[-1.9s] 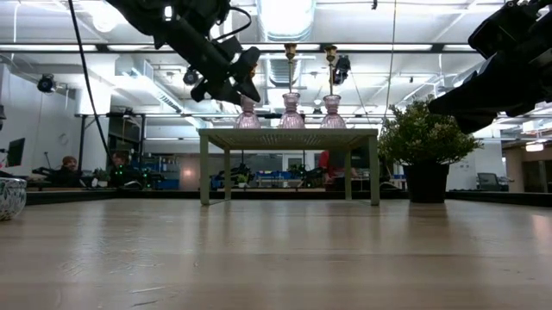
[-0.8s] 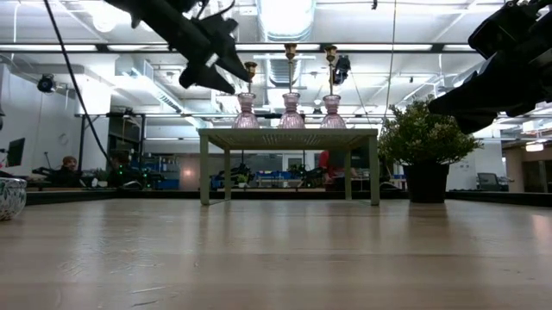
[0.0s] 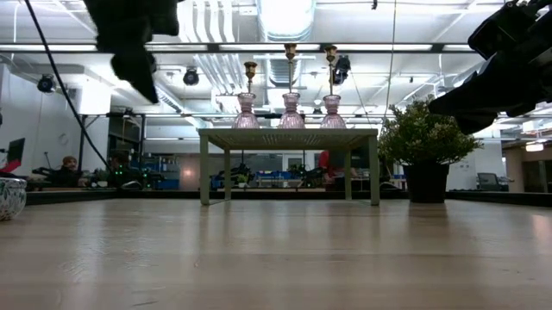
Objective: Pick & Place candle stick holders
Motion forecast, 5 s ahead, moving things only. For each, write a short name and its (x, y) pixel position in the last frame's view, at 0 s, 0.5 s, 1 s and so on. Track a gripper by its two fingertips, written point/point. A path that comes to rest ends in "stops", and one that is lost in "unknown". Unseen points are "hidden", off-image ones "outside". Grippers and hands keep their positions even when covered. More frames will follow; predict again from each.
robot's left gripper: (158, 99)/(154, 84) (79, 137)/(65, 124) (17, 167)/outside outside outside outside outside outside outside outside outside

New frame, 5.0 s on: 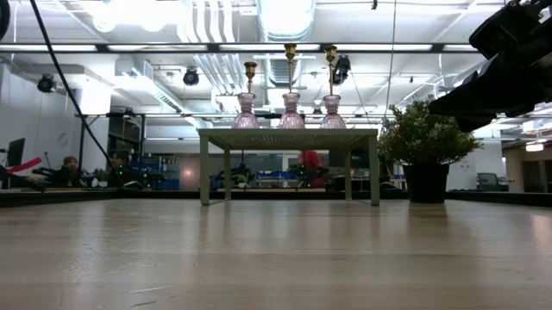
round pink candle holder: hidden hidden hidden hidden (104, 141) (215, 100) (279, 90) (291, 105) (291, 112) stops
robot's left gripper: outside outside outside outside (155, 144)/(151, 117) (240, 98)/(260, 73) (279, 102)/(302, 83) (282, 120)/(307, 108) (281, 122)/(307, 111) stops

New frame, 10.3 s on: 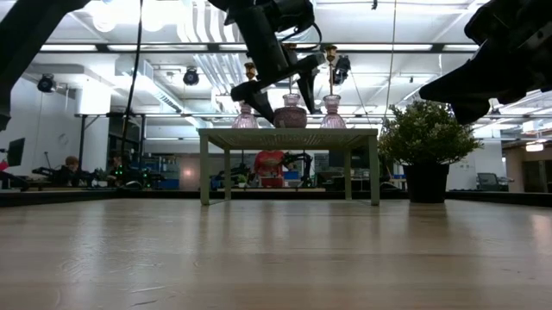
robot's left gripper: (277, 123)/(310, 112) (276, 108)/(308, 94) (258, 82)/(287, 64) (252, 85)/(259, 82) (265, 68)/(267, 67) (231, 7)/(232, 5) (191, 45)/(192, 44) (164, 52)/(164, 51) (143, 66)/(142, 65) (140, 67)/(139, 65) (139, 73)/(138, 72)

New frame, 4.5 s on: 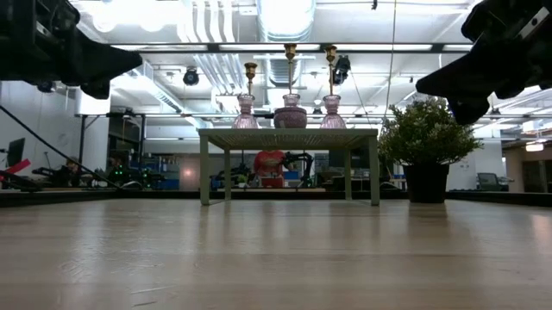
robot's left gripper: (140, 67)/(139, 65) (139, 73)/(138, 72) (148, 80)/(147, 79) (146, 92)/(145, 90) (146, 93)/(145, 92) (146, 94)/(145, 93) stops
robot's right gripper: (419, 87)/(419, 88) (419, 93)/(419, 93) (426, 75)/(426, 75) (494, 53)/(494, 54) outside outside outside outside outside outside outside

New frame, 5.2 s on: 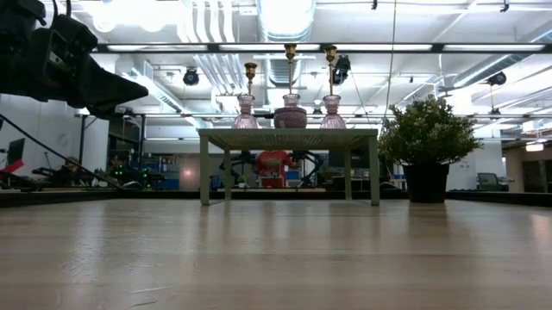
white patterned candle holder: hidden hidden hidden (466, 99) (398, 96) (363, 101) (342, 102) (339, 109) (337, 116) stops
robot's right gripper: outside outside outside (531, 106)/(493, 123) (393, 91)/(390, 106) (358, 98)/(366, 109) (333, 101)/(345, 111) (330, 108)/(344, 115) (330, 119)/(344, 125) stops

